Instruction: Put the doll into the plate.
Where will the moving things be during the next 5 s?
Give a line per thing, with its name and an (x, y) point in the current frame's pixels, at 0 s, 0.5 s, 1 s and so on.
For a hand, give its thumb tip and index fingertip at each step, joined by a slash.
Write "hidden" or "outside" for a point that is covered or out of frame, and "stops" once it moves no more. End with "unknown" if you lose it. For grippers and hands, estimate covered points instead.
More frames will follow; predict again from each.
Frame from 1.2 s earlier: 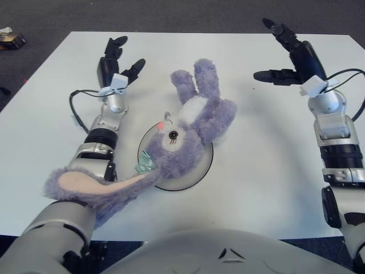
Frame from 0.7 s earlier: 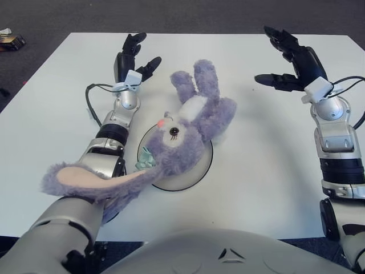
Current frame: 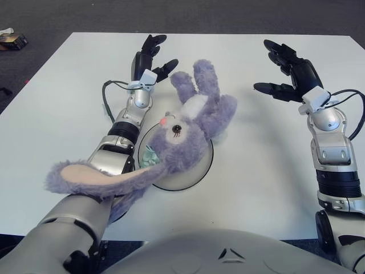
purple plush rabbit doll: (172, 142) (172, 141) (171, 141) (171, 141) (171, 142) (170, 143) (169, 145) (166, 146) (163, 148) stops
left robot hand: (177, 60)/(166, 37) (184, 59)/(174, 35) (188, 60)/(179, 38) (184, 57)/(177, 38) (179, 56)/(174, 39) (175, 55)/(171, 40) (173, 54)/(170, 44) (166, 56)/(164, 51) (156, 60)/(156, 54) (154, 64)/(154, 58) (152, 67)/(151, 61)
right robot hand: (254, 86)/(264, 41) (259, 88)/(273, 46) (265, 79)/(282, 47) (279, 67)/(283, 55) (282, 73)/(276, 69) (281, 74)/(274, 73) (280, 75)/(273, 75) (278, 77)/(271, 78) (273, 80)/(267, 80) (269, 82)/(264, 82) (265, 84)/(261, 84)

